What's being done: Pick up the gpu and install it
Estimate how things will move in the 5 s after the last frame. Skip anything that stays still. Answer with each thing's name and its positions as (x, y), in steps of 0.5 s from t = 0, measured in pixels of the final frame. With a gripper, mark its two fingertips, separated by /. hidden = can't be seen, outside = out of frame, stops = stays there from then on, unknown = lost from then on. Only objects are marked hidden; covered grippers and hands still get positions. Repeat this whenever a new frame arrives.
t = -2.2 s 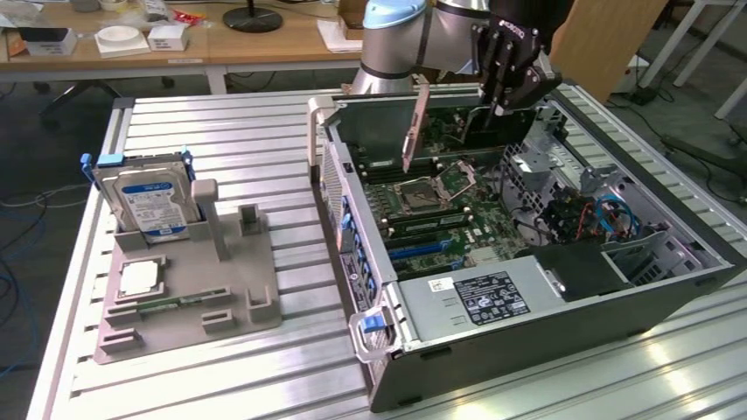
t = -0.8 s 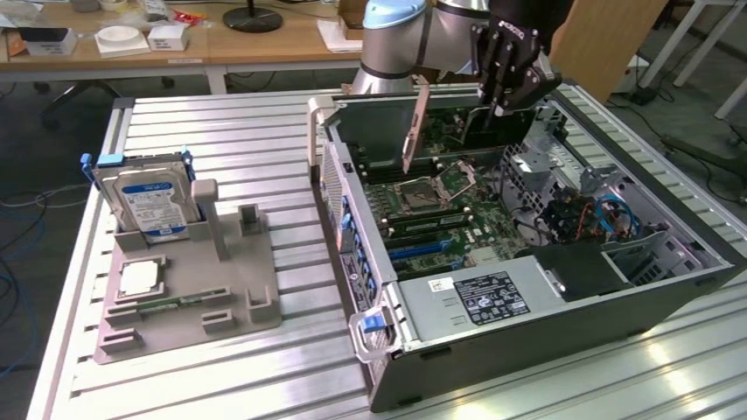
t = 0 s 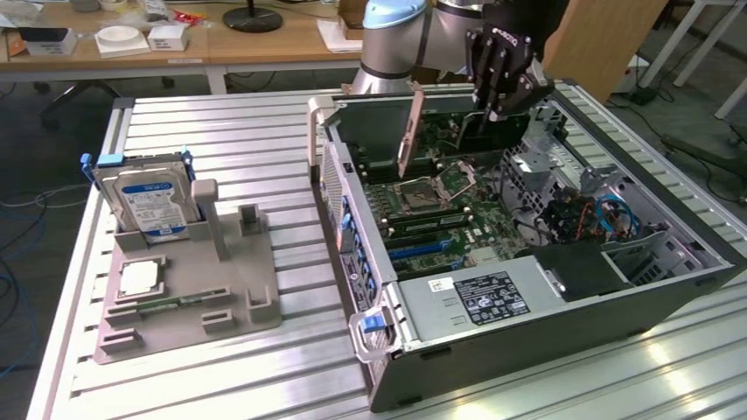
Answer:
graphics card with metal bracket: (465, 132) (462, 138) (460, 143) (458, 147) (457, 149) (456, 151) (455, 153) (453, 157) (450, 160) (448, 163) (446, 168)
gripper: (478, 127)/(485, 135) (475, 133)/(482, 141) (474, 138)/(480, 146) (472, 142)/(479, 150) (471, 145)/(478, 153) (471, 146)/(477, 155) (469, 149)/(475, 157) (465, 151)/(471, 159) (467, 152)/(473, 160) (463, 156)/(469, 164) (461, 159)/(467, 168)

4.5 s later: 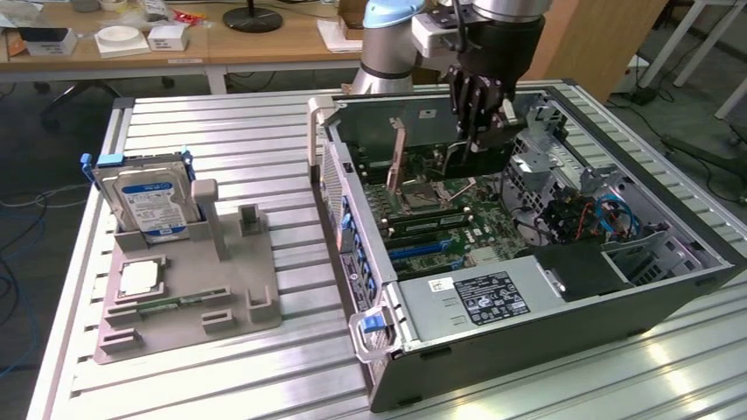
graphics card with metal bracket: (448, 163) (446, 168) (444, 172) (442, 176) (439, 179) (438, 182) (437, 185) (437, 188) (437, 190) (435, 193) (434, 196)
gripper: (463, 156)/(469, 164) (461, 159)/(467, 168) (458, 165)/(463, 173) (456, 168)/(461, 177) (454, 171)/(459, 179) (452, 173)/(457, 182) (452, 177)/(457, 186) (451, 180)/(456, 189) (451, 184)/(456, 192) (451, 187)/(456, 196) (449, 190)/(454, 199)

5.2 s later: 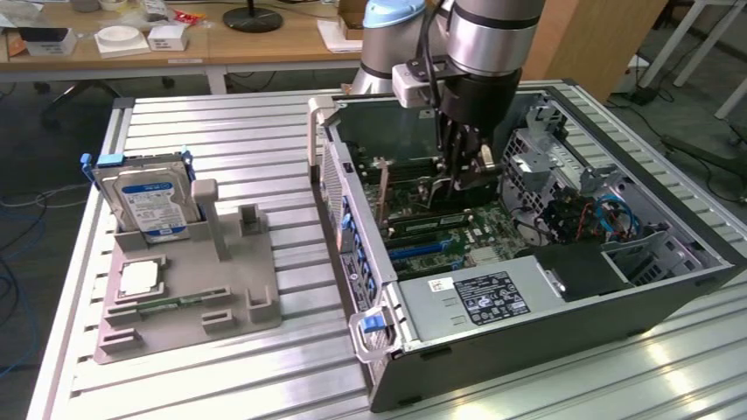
graphics card with metal bracket: (433, 197) (432, 200) (430, 203) (429, 206) (427, 209) (426, 213) (424, 216) (423, 220) (422, 223) stops
gripper: (449, 191)/(454, 200) (449, 194)/(454, 203) (446, 196)/(451, 206) (445, 200)/(450, 209) (444, 202)/(449, 211) (441, 205)/(446, 214) (439, 208)/(443, 217) (437, 213)/(442, 222) (436, 216)/(441, 225) stops

